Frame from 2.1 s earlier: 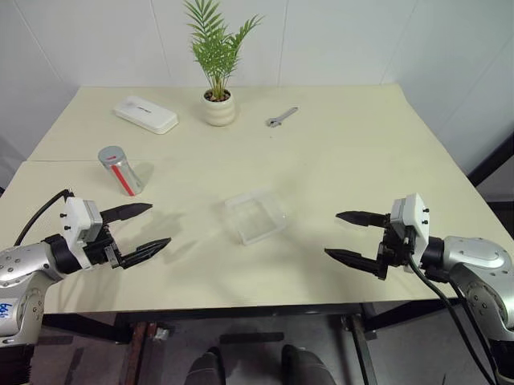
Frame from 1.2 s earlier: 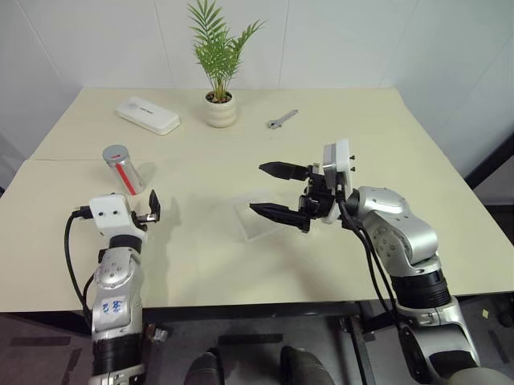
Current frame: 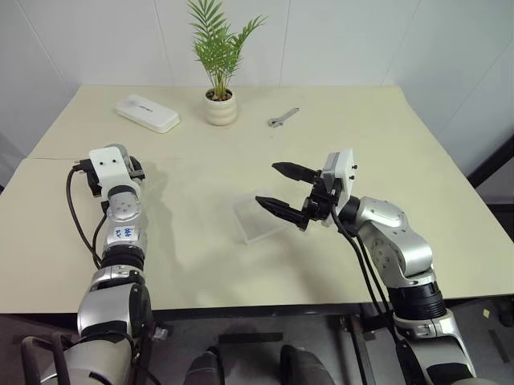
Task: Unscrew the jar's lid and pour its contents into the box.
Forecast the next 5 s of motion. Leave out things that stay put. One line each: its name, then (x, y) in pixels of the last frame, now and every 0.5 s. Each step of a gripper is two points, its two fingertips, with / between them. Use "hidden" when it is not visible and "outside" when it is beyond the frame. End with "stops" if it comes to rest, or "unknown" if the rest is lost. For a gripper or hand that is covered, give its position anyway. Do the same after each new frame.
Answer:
silver jar with red stripe: (123, 173) (123, 173) (184, 173) (222, 193) (229, 199) (230, 210) (225, 215) (215, 214) (217, 213) stops
gray lid with red arrow: (112, 156) (112, 156) (176, 152) (216, 171) (224, 177) (226, 186) (222, 192) (212, 192) (213, 190) stops
left gripper: (95, 160)/(132, 156) (104, 161)/(128, 158) (174, 158)/(200, 165) (214, 179)/(237, 193) (222, 185)/(244, 201) (229, 192)/(247, 212) (228, 196)/(244, 218) (219, 196)/(235, 218) (221, 194)/(238, 215) stops
right gripper: (271, 165)/(255, 197) (275, 164)/(258, 196) (245, 144)/(227, 178) (219, 147)/(200, 184) (213, 157)/(198, 186) (211, 170)/(207, 199) (215, 167)/(217, 203) (225, 152)/(228, 196) (204, 158)/(203, 203) (208, 155)/(206, 200) (250, 140)/(246, 181)

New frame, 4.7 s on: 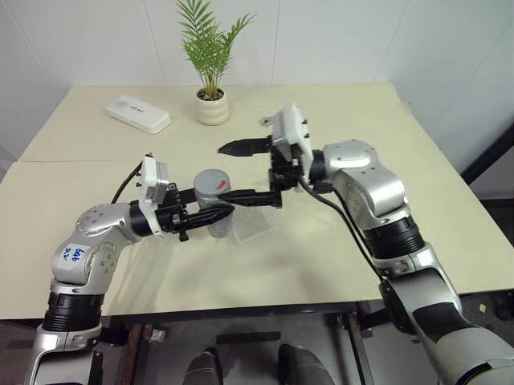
silver jar with red stripe: (216, 207) (219, 213) (219, 213) (219, 212) (219, 212) (218, 214) (217, 215) (216, 214) (214, 213) (199, 205) (198, 181)
gray lid with red arrow: (212, 184) (216, 189) (216, 189) (216, 189) (216, 189) (215, 192) (213, 191) (211, 184) (219, 146) (316, 202) (312, 215)
left gripper: (218, 188)/(234, 208) (222, 194)/(239, 215) (222, 194)/(239, 215) (222, 194)/(239, 214) (222, 194)/(238, 214) (221, 197)/(237, 217) (221, 198)/(237, 219) (220, 196)/(236, 217) (218, 197)/(234, 217) (202, 188)/(220, 206) (200, 164)/(219, 180)
right gripper: (218, 151)/(217, 197) (272, 133)/(266, 171) (207, 151)/(198, 195) (197, 156)/(188, 201) (207, 158)/(201, 201) (219, 161)/(219, 202) (218, 162)/(220, 201) (206, 163)/(207, 195) (209, 131)/(206, 154) (316, 192)/(304, 207) (320, 190)/(304, 210)

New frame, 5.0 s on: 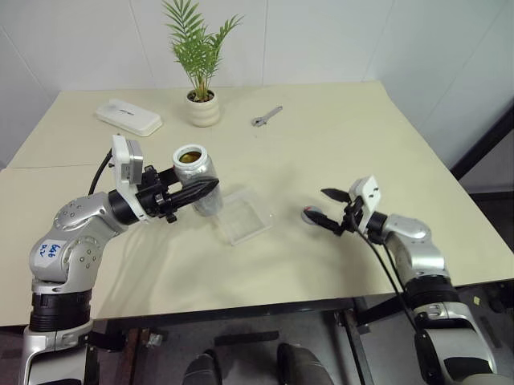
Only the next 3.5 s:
silver jar with red stripe: (198, 181) (206, 174) (221, 149) (242, 162) (220, 153) (129, 169) (88, 189) (69, 201)
small brown pellet: hidden hidden hidden (267, 221) (263, 227) (258, 229) stops
left gripper: (200, 164)/(219, 180) (209, 161)/(226, 182) (227, 161)/(239, 139) (251, 170)/(261, 161) (223, 161)/(238, 146) (116, 165)/(142, 160) (72, 185)/(103, 181) (58, 201)/(91, 197)
right gripper: (320, 190)/(304, 210) (303, 183)/(292, 215) (302, 180)/(289, 214) (297, 176)/(283, 209) (295, 178)/(281, 209) (295, 183)/(282, 215) (291, 185)/(279, 218) (286, 186)/(275, 219)

